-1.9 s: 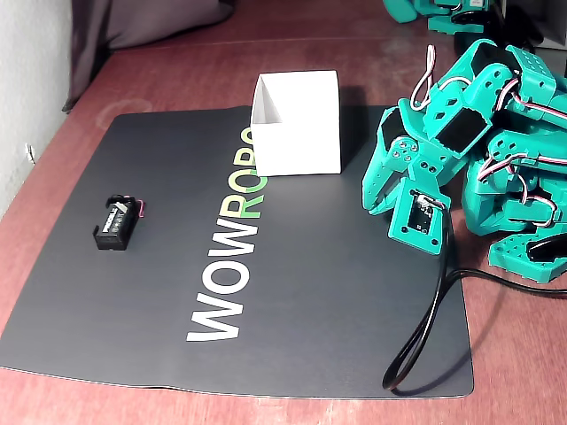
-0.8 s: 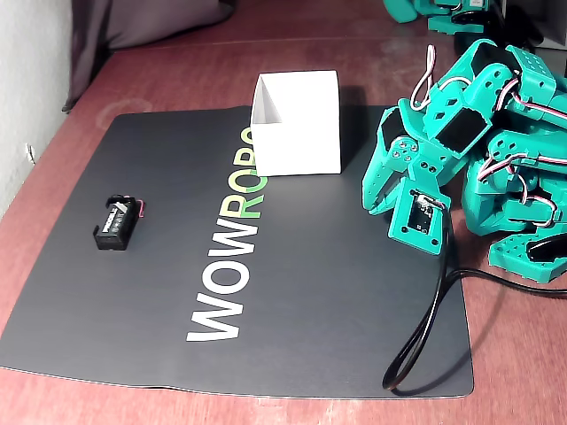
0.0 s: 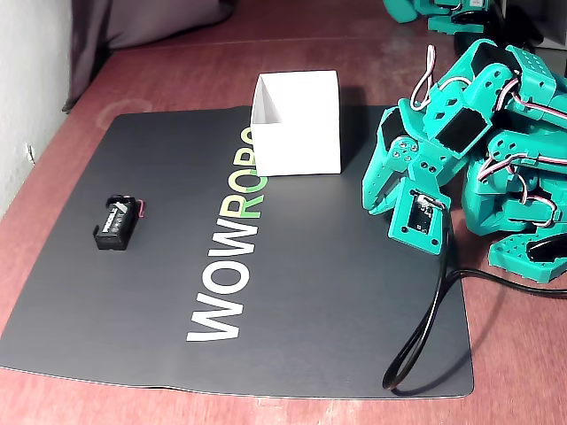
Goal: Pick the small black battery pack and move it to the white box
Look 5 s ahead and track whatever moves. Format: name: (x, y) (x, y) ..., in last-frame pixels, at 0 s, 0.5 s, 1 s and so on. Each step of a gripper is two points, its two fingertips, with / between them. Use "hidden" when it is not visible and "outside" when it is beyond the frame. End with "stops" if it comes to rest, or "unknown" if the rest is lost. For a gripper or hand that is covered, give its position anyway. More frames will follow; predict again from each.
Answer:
gripper: (358, 209)/(358, 208) (358, 209)/(358, 208) (358, 209)/(358, 208) (361, 211)/(361, 211) (340, 195)/(340, 195) (269, 147)/(269, 147) (199, 131)/(205, 120) (148, 143)/(154, 128) (112, 145)/(120, 132) (117, 176)/(125, 162) (116, 200)/(124, 187)

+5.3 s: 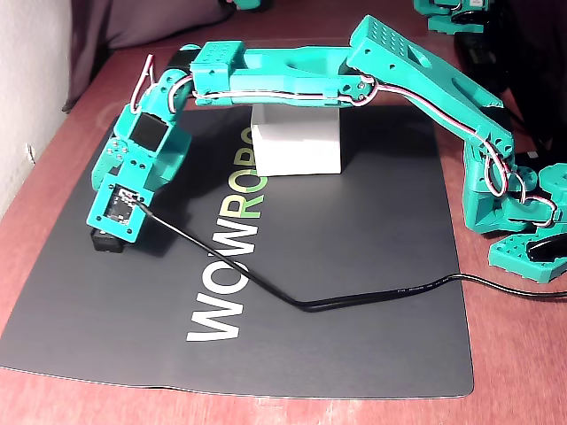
small black battery pack: (116, 225) (111, 233) (116, 234) (128, 233) stops
gripper: (115, 207)/(122, 194) (116, 225)/(122, 210) (117, 233)/(123, 206) (133, 197)/(112, 172) (127, 198)/(91, 188) (83, 203)/(49, 201) (106, 202)/(72, 203) (114, 202)/(81, 205) (116, 203)/(86, 213) (148, 220)/(118, 233) (121, 223)/(92, 234)

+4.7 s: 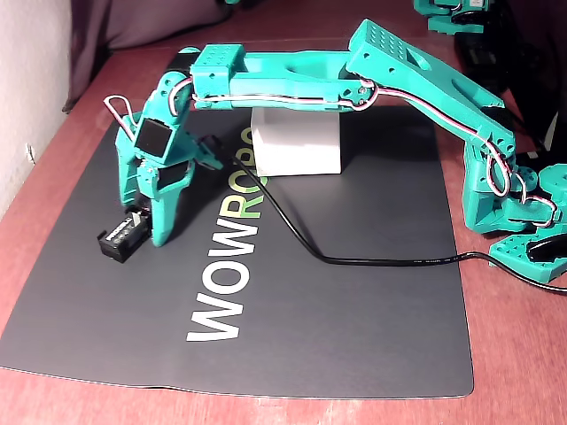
small black battery pack: (128, 234) (122, 233) (118, 227) (121, 225) (124, 223) (113, 211) (92, 193) (75, 162) (92, 97) (177, 80) (242, 55)
gripper: (145, 221)/(115, 234) (121, 224)/(93, 236) (129, 234)/(114, 240) (130, 235)/(116, 238) (131, 234)/(116, 232) (131, 232)/(116, 227) (121, 231)/(107, 223) (66, 164)/(56, 150) (85, 93)/(79, 78) (166, 80)/(165, 68) (242, 50)/(245, 38)

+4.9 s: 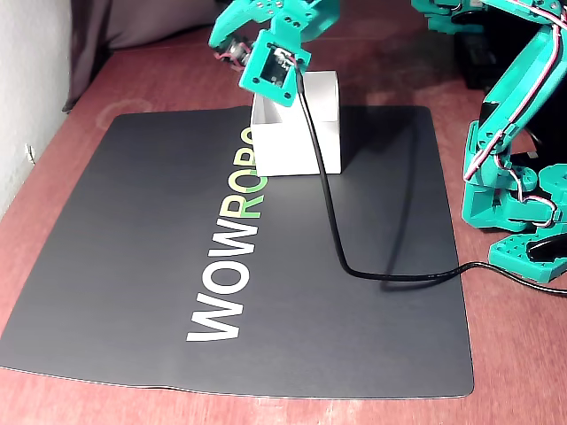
small black battery pack: (236, 53) (268, 65) (295, 75) (304, 80) (302, 81) (298, 92) (282, 134) (282, 134) hidden (282, 134) (282, 134)
gripper: (228, 54)/(230, 42) (279, 50)/(285, 40) (286, 80)/(291, 69) (295, 84)/(301, 73) (296, 85)/(300, 73) (295, 85)/(300, 72) (292, 88)/(296, 72) (256, 93)/(258, 75) (235, 125)/(237, 109) (292, 152)/(294, 137) (291, 152)/(296, 141)

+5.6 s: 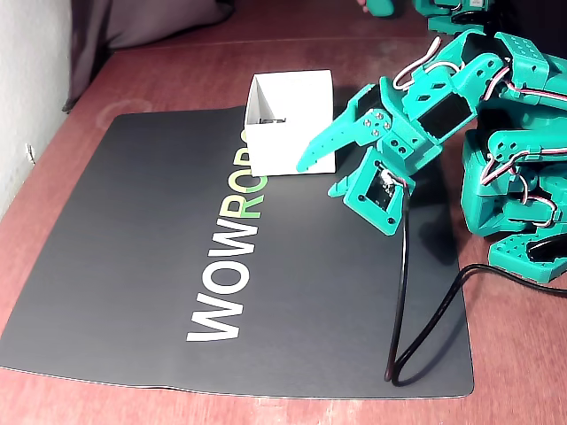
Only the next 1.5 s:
gripper: (315, 186)/(318, 173) (337, 210)/(340, 196) (351, 215)/(353, 201) (354, 212)/(356, 200)

